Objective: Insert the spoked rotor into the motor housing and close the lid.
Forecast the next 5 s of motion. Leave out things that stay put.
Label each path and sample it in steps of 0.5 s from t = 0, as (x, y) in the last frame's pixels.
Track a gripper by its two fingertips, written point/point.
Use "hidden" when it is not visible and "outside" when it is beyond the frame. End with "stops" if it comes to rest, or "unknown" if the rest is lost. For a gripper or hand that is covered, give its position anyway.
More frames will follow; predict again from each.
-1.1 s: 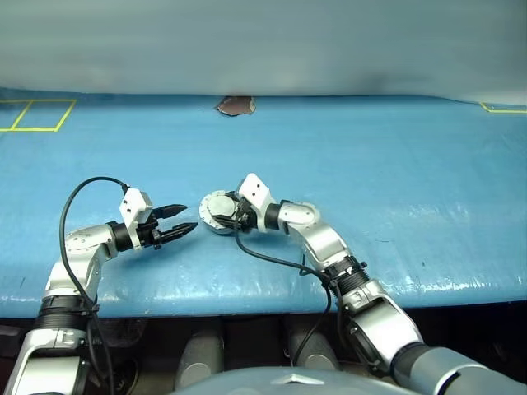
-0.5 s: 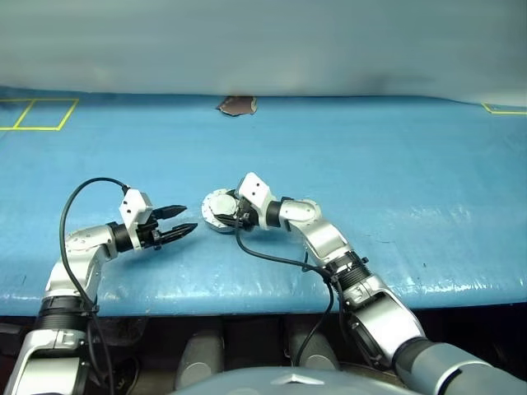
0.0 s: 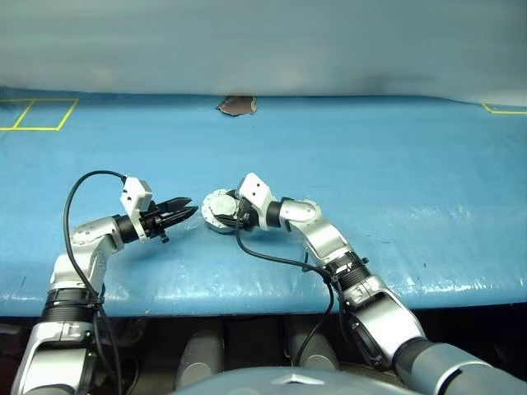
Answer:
round silver motor housing: (222, 211) (224, 211) (225, 211) (227, 211) (228, 211) (229, 211) (228, 210) (232, 202) (253, 173) (235, 161) (234, 174)
left gripper: (198, 207)/(192, 199) (210, 208)/(204, 204) (213, 208)/(209, 207) (214, 208)/(209, 208) (215, 209)/(210, 208) (216, 210)/(211, 209) (214, 210)/(210, 209) (210, 204)/(206, 206) (203, 178)/(200, 185) (219, 170)/(222, 182) (221, 159)/(223, 179)
right gripper: (214, 216)/(226, 193) (215, 216)/(227, 193) (216, 215)/(228, 193) (221, 214)/(232, 197) (229, 211)/(236, 205) (237, 209)/(241, 213) (234, 206)/(238, 214) (245, 202)/(247, 210) (266, 175)/(267, 184) (250, 165)/(253, 175) (247, 180)/(249, 188)

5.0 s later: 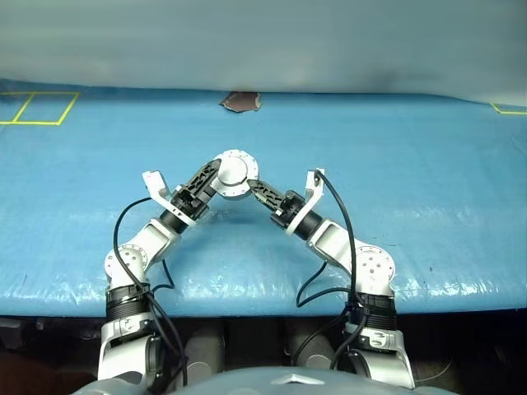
round silver motor housing: (234, 174) (235, 172) (235, 172) (236, 176) (236, 178) (224, 183) (223, 183) (204, 182) (161, 179) (146, 178) (154, 177)
left gripper: (221, 159)/(223, 179) (221, 161)/(223, 175) (221, 162)/(222, 176) (224, 163)/(226, 181) (225, 164)/(226, 184) (231, 169)/(232, 189) (231, 169)/(231, 188) (209, 168)/(211, 185) (162, 164)/(167, 178) (139, 153)/(149, 163) (115, 126)/(142, 117)
right gripper: (247, 180)/(249, 188) (249, 178)/(250, 186) (249, 178)/(250, 186) (249, 181)/(251, 189) (249, 184)/(251, 191) (238, 188)/(241, 196) (238, 187)/(241, 196) (242, 179)/(245, 189) (252, 167)/(254, 177) (256, 174)/(262, 181) (259, 188)/(277, 182)

